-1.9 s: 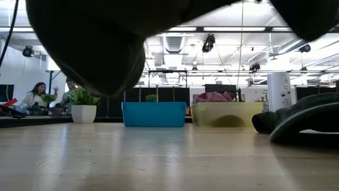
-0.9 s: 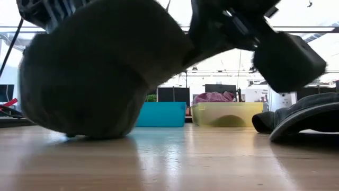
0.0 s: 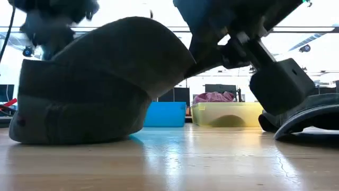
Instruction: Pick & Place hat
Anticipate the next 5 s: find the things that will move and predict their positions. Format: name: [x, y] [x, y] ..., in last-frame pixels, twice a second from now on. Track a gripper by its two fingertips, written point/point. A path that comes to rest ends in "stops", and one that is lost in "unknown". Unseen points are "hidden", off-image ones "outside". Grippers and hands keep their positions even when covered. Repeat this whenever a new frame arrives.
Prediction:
dark grey baseball cap: [100, 83] [87, 77] [102, 82] [103, 83] [127, 57] [146, 53] [163, 97] [152, 96] [140, 100] [137, 102] [141, 102]
blue plastic bin: [154, 114] [154, 114] [154, 114] [154, 114] [154, 114] [154, 114] [154, 114] [136, 114] [128, 114] [129, 114] [132, 114]
robot's left gripper: [91, 109]/[88, 103] [121, 128]/[118, 120] [127, 77]/[125, 67] [109, 52]/[108, 44] [95, 54]/[96, 47] [100, 17]/[101, 10] outside [90, 20]/[93, 19] [76, 70]/[79, 70] [68, 92]/[72, 92] [71, 95]/[76, 95]
robot's right gripper: [186, 74]/[184, 72] [180, 70]/[179, 67] [187, 83]/[186, 81] [186, 84]/[185, 82] [177, 68]/[177, 67] [155, 44]/[155, 44] [153, 85]/[153, 85] [147, 88]/[147, 89] [122, 82]/[122, 82] [124, 101]/[125, 101] [152, 101]/[153, 101]

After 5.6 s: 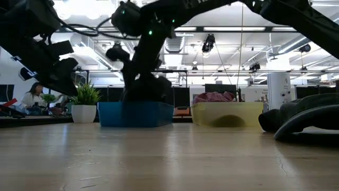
dark grey baseball cap: [145, 101] [138, 106] [141, 107] [141, 107] [143, 107] [152, 107] [160, 107] [159, 107] [162, 107] [165, 107] [166, 106]
blue plastic bin: [136, 114] [131, 114] [130, 114] [130, 114] [132, 114] [142, 114] [157, 114] [157, 114] [166, 114] [168, 114] [169, 114]
robot's left gripper: [71, 95]/[77, 95] [73, 93]/[78, 93] [73, 92]/[78, 93] [72, 97]/[78, 98] [79, 107]/[85, 108] [104, 115]/[109, 113] [106, 108]/[110, 107] [113, 121]/[117, 120] [127, 125]/[131, 124] [128, 121]/[132, 119] [127, 125]/[131, 123]
robot's right gripper: [129, 92]/[131, 93] [115, 98]/[122, 103] [112, 77]/[129, 89] [171, 92]/[177, 89] [165, 100]/[168, 97] [149, 94]/[152, 93] [183, 91]/[183, 87] [177, 101]/[175, 97] [160, 98]/[159, 96] [190, 99]/[190, 96] [186, 100]/[184, 99]

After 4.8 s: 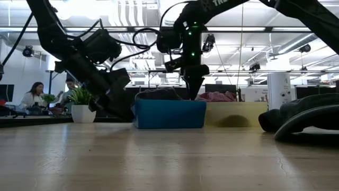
dark grey baseball cap: [166, 107] [169, 107] [175, 108] [180, 109] [184, 109] [182, 111] stops
blue plastic bin: [169, 114] [170, 114] [174, 114] [178, 114] [183, 114] stops
yellow plastic bin with pink fabric: [230, 112] [229, 112] [235, 112] [241, 112] stops
robot's left gripper: [128, 121]/[132, 119] [128, 127]/[133, 125] [134, 122]/[139, 119] [137, 119]/[142, 116] [131, 115]/[135, 113] [136, 123]/[140, 121] [137, 121]/[141, 119] [137, 85]/[138, 84] [136, 56]/[130, 49] [212, 27]/[215, 8] [319, 64]/outside
robot's right gripper: [193, 103]/[190, 101] [180, 102]/[179, 102] [162, 106]/[162, 109] [172, 99]/[173, 102] [201, 85]/[198, 86] [205, 115]/[201, 115] [216, 105]/[210, 106] [235, 68]/[234, 71] [319, 44]/[328, 48] outside outside

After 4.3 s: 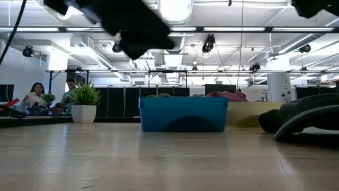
faded black denim cap: [311, 117] [311, 117] [311, 117] [308, 118] [300, 120] [292, 123] [286, 127] [286, 128] [282, 114] [275, 89] [271, 73]
robot's left gripper: [167, 46]/[163, 34] [287, 42]/[310, 22] outside [331, 112]/outside [277, 151]/[298, 159] outside outside outside outside [231, 137]/[245, 149] [165, 81]/[174, 87]
robot's right gripper: outside outside outside outside [330, 75]/outside [307, 82]/[318, 97] [302, 106]/[313, 118] [292, 108]/[301, 124] [282, 112]/[288, 128] [273, 82]/[273, 83] [255, 17]/[254, 17]

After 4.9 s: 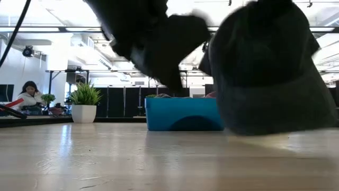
faded black denim cap: [269, 69] [279, 87] [288, 106] [294, 118] [295, 121] [296, 124] [283, 135] [281, 135] [283, 122] [288, 120] [281, 114]
robot's left gripper: [172, 81]/[182, 87] [152, 35]/[161, 35] [178, 41]/[188, 29] [224, 9]/outside [337, 106]/outside outside outside outside [215, 148]/[218, 176] [229, 140]/[234, 163] [248, 112]/[256, 131]
robot's right gripper: [256, 26]/[256, 26] [293, 22]/[293, 22] outside outside outside outside outside outside [306, 44]/[336, 69] [293, 73]/[324, 102] [286, 91]/[303, 108]

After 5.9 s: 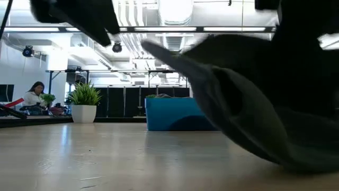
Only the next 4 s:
dark grey baseball cap: [187, 112] [187, 112] [187, 112] [187, 112] [184, 112] [181, 112] [178, 112] [174, 113] [169, 113]
faded black denim cap: [262, 103] [223, 86] [185, 69] [157, 64] [146, 61] [149, 65] [158, 76] [165, 83] [172, 90]
blue plastic bin: [186, 114] [186, 114] [186, 114] [186, 114] [183, 114] [180, 114] [177, 114] [172, 114] [167, 114]
robot's left gripper: [113, 45]/[121, 37] [104, 32]/[109, 18] [103, 52]/[109, 44] [125, 57]/[129, 49] [130, 66]/[134, 59] [127, 65]/[131, 58] [132, 71]/[136, 64] [150, 70]/[154, 62] [151, 93]/[156, 86]
robot's right gripper: [261, 70]/[261, 70] [213, 6]/[213, 6] [180, 20]/[180, 20] [173, 41]/[173, 41] [156, 45]/[156, 44] [164, 57]/[164, 55] [182, 82]/[181, 80] [185, 89]/[184, 84] [201, 96]/[196, 87]

